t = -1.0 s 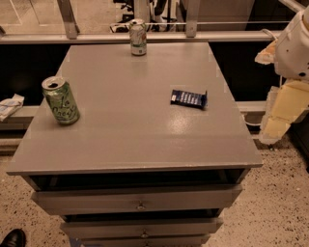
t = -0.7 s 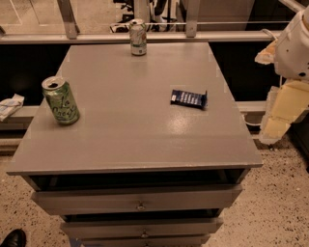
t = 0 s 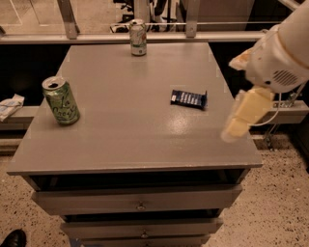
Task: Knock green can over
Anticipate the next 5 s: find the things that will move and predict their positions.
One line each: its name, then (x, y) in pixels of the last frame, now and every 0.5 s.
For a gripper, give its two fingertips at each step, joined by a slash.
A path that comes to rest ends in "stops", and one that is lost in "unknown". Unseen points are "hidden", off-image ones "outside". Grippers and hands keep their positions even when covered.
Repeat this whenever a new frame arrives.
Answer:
green soda can: (61, 100) (61, 100) (61, 100) (61, 100) (61, 100) (61, 100) (61, 100) (61, 100) (60, 101) (69, 92) (74, 74)
robot gripper: (227, 137)/(231, 64) (183, 129)/(196, 64) (146, 119)/(165, 59) (122, 117)/(144, 60) (99, 115)/(124, 62) (70, 111)/(101, 63) (46, 113)/(81, 66) (35, 113)/(67, 71) (37, 106)/(56, 79) (50, 93)/(67, 70) (55, 74)/(72, 52)

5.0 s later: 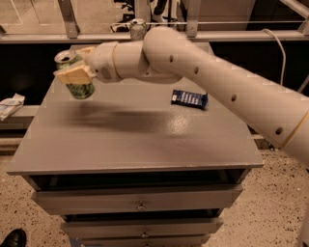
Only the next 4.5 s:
green soda can: (74, 74) (99, 69) (120, 82) (124, 95) (117, 104) (112, 107) (107, 110) (102, 110) (100, 104) (99, 100)
robot gripper: (55, 74)/(72, 52) (82, 71)/(92, 49) (107, 90)/(109, 66) (113, 107)/(111, 81) (108, 120)/(100, 91) (109, 126)/(96, 89) (109, 132)/(91, 88) (113, 135)/(92, 86) (122, 132)/(107, 82) (133, 125)/(124, 75)

